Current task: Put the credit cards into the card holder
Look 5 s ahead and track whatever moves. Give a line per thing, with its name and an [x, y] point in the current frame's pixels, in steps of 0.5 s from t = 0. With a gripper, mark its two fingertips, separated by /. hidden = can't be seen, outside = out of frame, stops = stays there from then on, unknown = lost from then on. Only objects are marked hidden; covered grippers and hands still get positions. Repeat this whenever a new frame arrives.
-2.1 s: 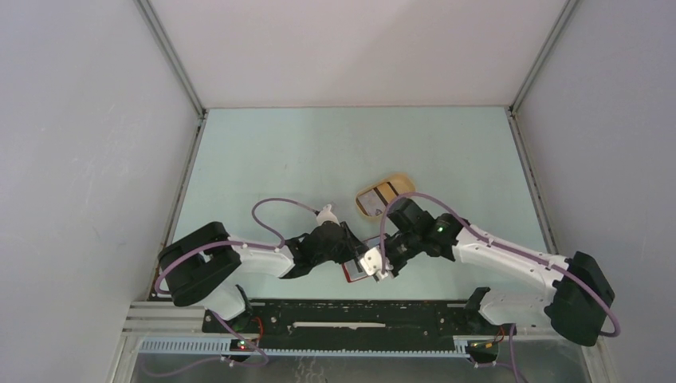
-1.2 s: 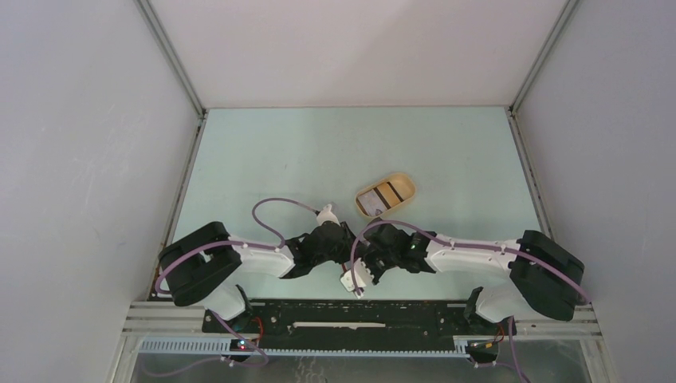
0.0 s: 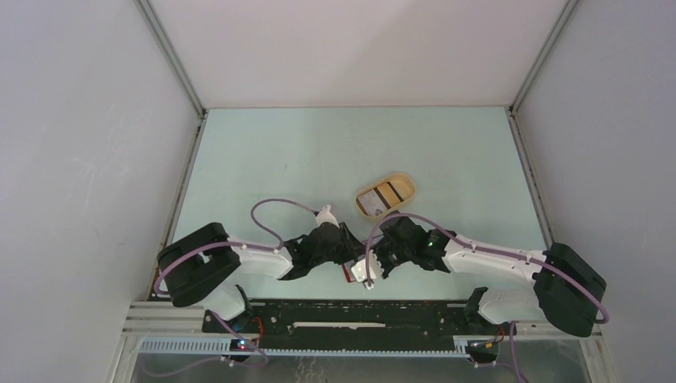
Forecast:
robot's left gripper: [362, 251]/[366, 249] [359, 251]/[361, 251] [359, 252]/[359, 252] [359, 252]/[359, 252] [360, 252]/[360, 252] [352, 251]/[354, 251] [331, 236]/[339, 237] [316, 240]/[333, 242] [322, 259]/[341, 256] [331, 260]/[349, 257] [337, 259]/[353, 255]
robot's right gripper: [368, 254]/[368, 254] [366, 261]/[366, 261] [363, 260]/[363, 260] [367, 257]/[367, 257] [372, 254]/[372, 254] [375, 245]/[374, 243] [390, 240]/[391, 226] [392, 240]/[394, 224] [402, 236]/[410, 226] [405, 244]/[412, 238] [406, 242]/[406, 242]

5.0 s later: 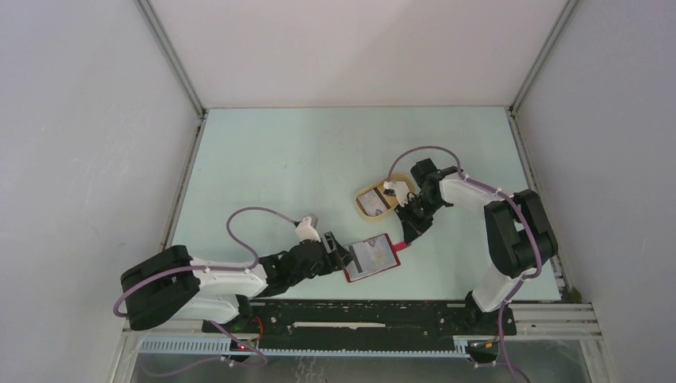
robot's left gripper: [337, 259]/[353, 255] [339, 259]/[351, 256] [345, 255]/[352, 254] [350, 253]/[354, 251] [354, 251]/[358, 250] [342, 248]/[355, 248] [345, 237]/[362, 243] [345, 243]/[360, 248] [347, 249]/[360, 251] [340, 260]/[352, 261] [343, 260]/[353, 260]
robot's right gripper: [406, 242]/[406, 242] [405, 244]/[405, 244] [402, 246]/[402, 246] [399, 248]/[399, 248] [394, 247]/[394, 247] [396, 242]/[396, 242] [401, 240]/[403, 237] [394, 238]/[400, 233] [392, 241]/[399, 236] [389, 244]/[395, 240] [387, 243]/[392, 241]

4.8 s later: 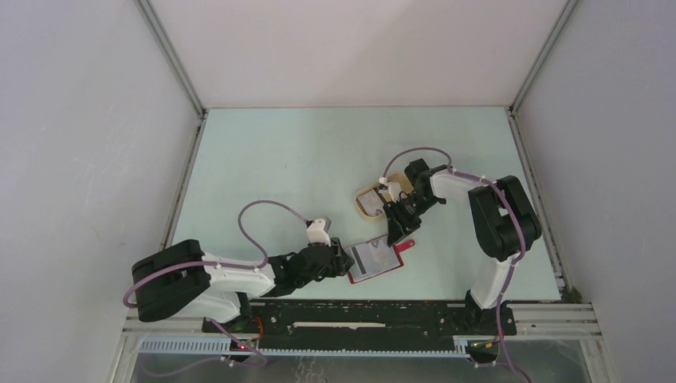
red card holder: [375, 258] [375, 258] [375, 258] [379, 255] [384, 251] [387, 251] [387, 250] [389, 250] [388, 253] [382, 260] [386, 260]
robot's left gripper: [342, 260]/[353, 260] [344, 259]/[354, 259] [345, 259]/[354, 259] [344, 249]/[359, 250] [338, 235]/[361, 244] [346, 238]/[366, 248] [346, 246]/[364, 253] [358, 245]/[372, 252] [368, 252]/[371, 253] [364, 259]/[369, 259] [365, 257]/[372, 257]

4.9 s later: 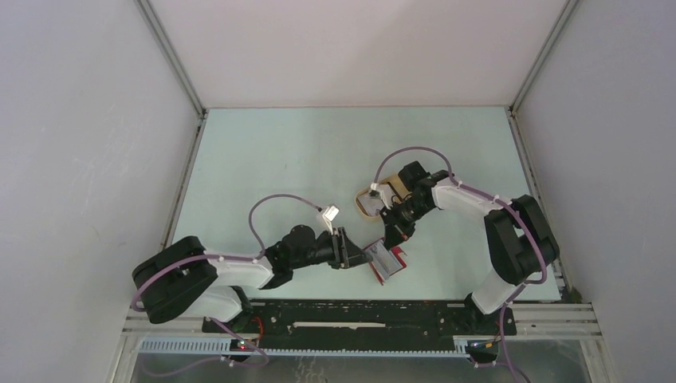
robot's left gripper: [365, 257]/[372, 257] [372, 254]/[378, 255] [376, 253]/[382, 253] [379, 251]/[384, 251] [379, 247]/[385, 248] [378, 240]/[382, 242] [384, 241]/[385, 242] stops
robot's right gripper: [384, 249]/[384, 249] [385, 249]/[385, 249] [386, 250]/[388, 248] [395, 236]/[399, 231] [404, 232]/[405, 224] [392, 255]/[392, 255] [400, 256]/[400, 256] [402, 247]/[402, 245] [410, 241]/[412, 233] [417, 244]/[420, 238] [415, 244]/[418, 242]

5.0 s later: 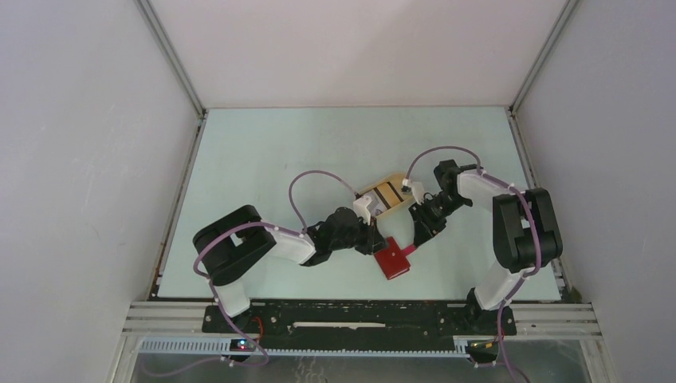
robot's right gripper: [415, 245]/[418, 242] [415, 244]/[416, 243] [414, 238]/[414, 238] [404, 239]/[404, 239] [400, 237]/[400, 237] [394, 242]/[394, 242] [392, 244]/[392, 244] stops

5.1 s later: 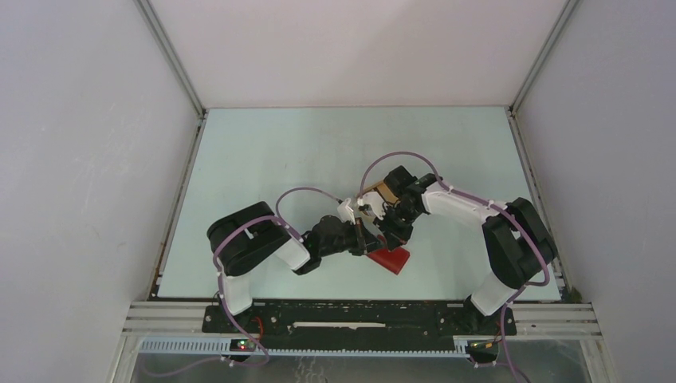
robot's left gripper: [385, 243]/[385, 243] [383, 243]/[383, 243] [379, 243]/[379, 243] [376, 244]/[376, 244] [373, 244]/[373, 244] [372, 249]/[372, 249] [361, 245]/[365, 247] [338, 222]/[362, 235] [350, 241]/[371, 253] [364, 236]/[378, 242] [374, 243]/[377, 244]
robot's right gripper: [389, 249]/[389, 249] [387, 251]/[387, 251] [387, 251]/[387, 251] [387, 252]/[387, 252] [385, 257]/[387, 254] [389, 247]/[391, 237] [408, 232]/[411, 218] [408, 241]/[409, 227] [411, 237]/[414, 223] stops

